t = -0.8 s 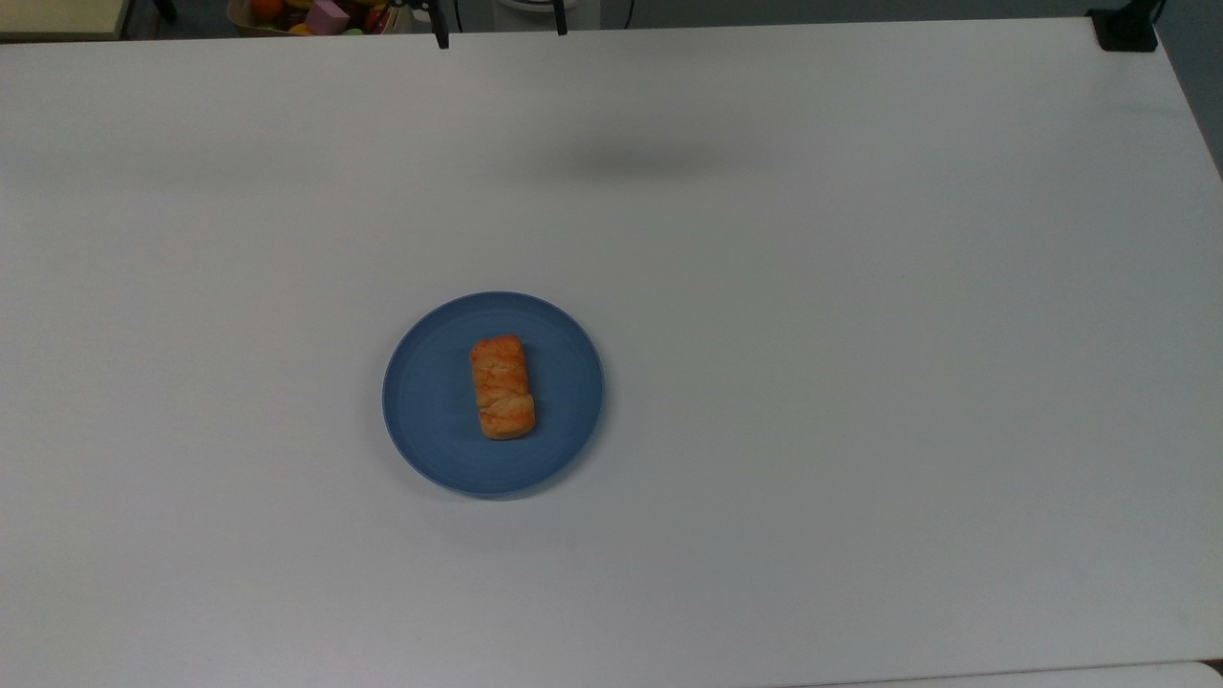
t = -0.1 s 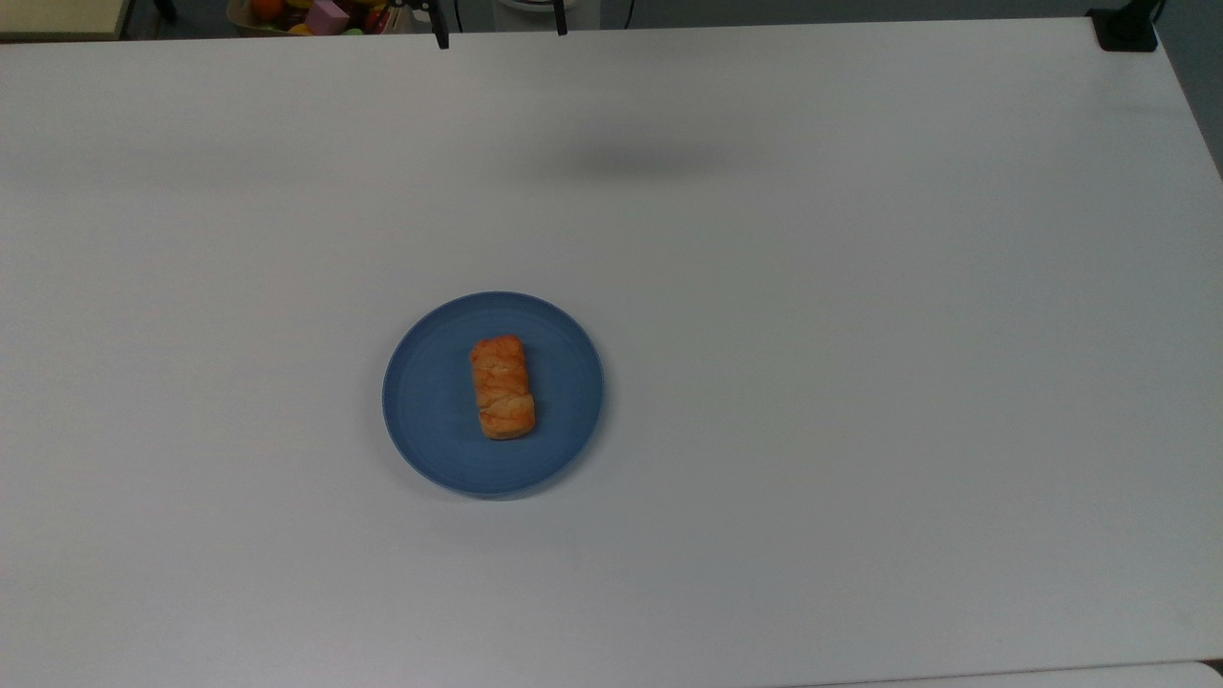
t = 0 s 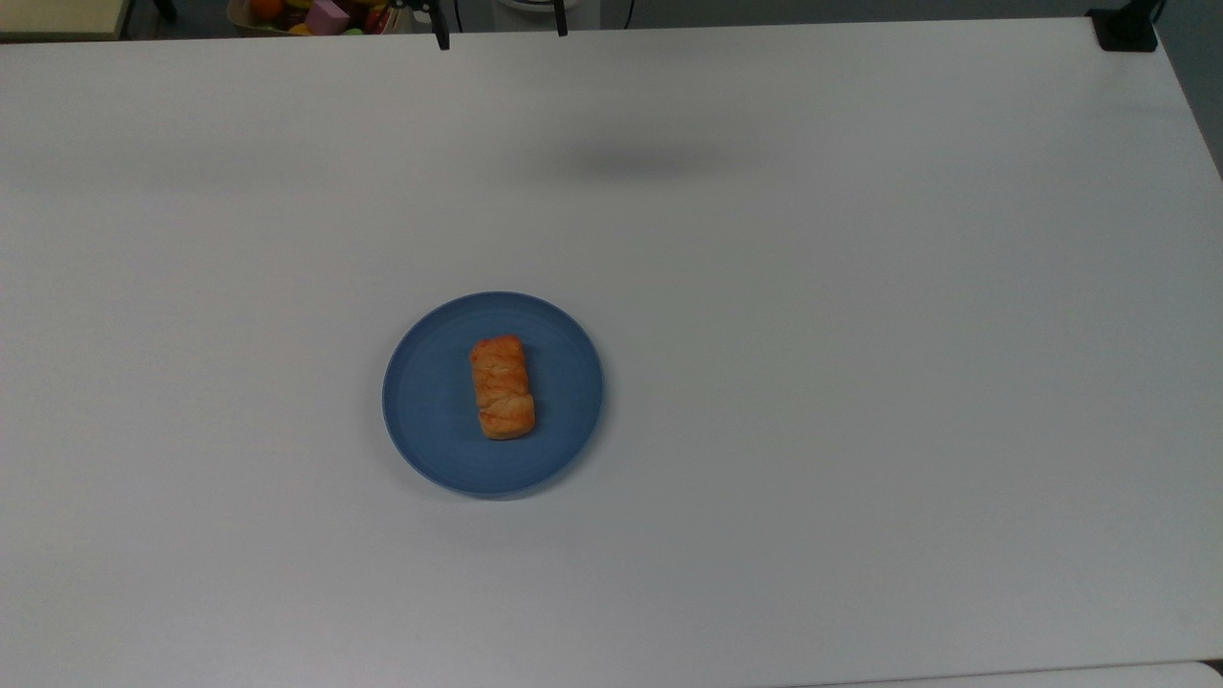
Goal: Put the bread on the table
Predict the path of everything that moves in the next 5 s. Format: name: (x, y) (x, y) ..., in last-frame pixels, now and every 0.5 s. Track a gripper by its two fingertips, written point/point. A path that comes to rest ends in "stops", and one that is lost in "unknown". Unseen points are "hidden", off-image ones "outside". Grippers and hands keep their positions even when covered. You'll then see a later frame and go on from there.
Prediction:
golden-brown bread: (503, 388) (503, 388) (503, 388) (503, 388) (503, 388) (503, 388) (502, 388) (500, 389) (498, 387) (491, 375) (460, 348)
gripper: (451, 44)/(557, 31) (459, 75)/(563, 62) (454, 214)/(555, 204) (456, 306)/(553, 297) (461, 357)/(551, 348) (459, 387)/(544, 378) (469, 394)/(528, 388) (478, 395)/(520, 391) (485, 389)/(507, 387) (482, 380)/(504, 378) (454, 351)/(478, 350)

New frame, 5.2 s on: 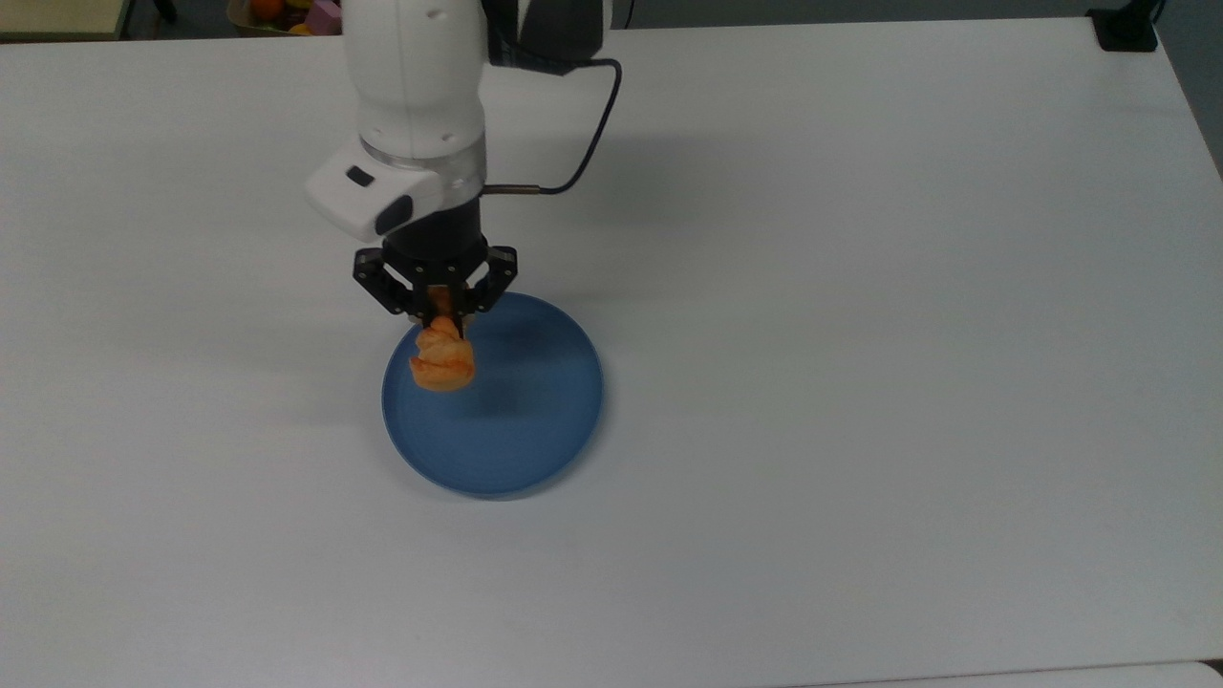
golden-brown bread: (441, 334) (299, 288) (186, 309) (94, 354) (82, 397) (70, 408) (71, 411) stops
gripper: (431, 336)/(455, 335) (298, 292)/(325, 290) (159, 304)/(187, 302) (84, 352)/(112, 353) (80, 398)/(107, 400) (68, 409)/(94, 412) (65, 410)/(91, 413) (52, 410)/(106, 414) (9, 401)/(110, 410) (37, 248)/(145, 260) (250, 4)/(352, 18)

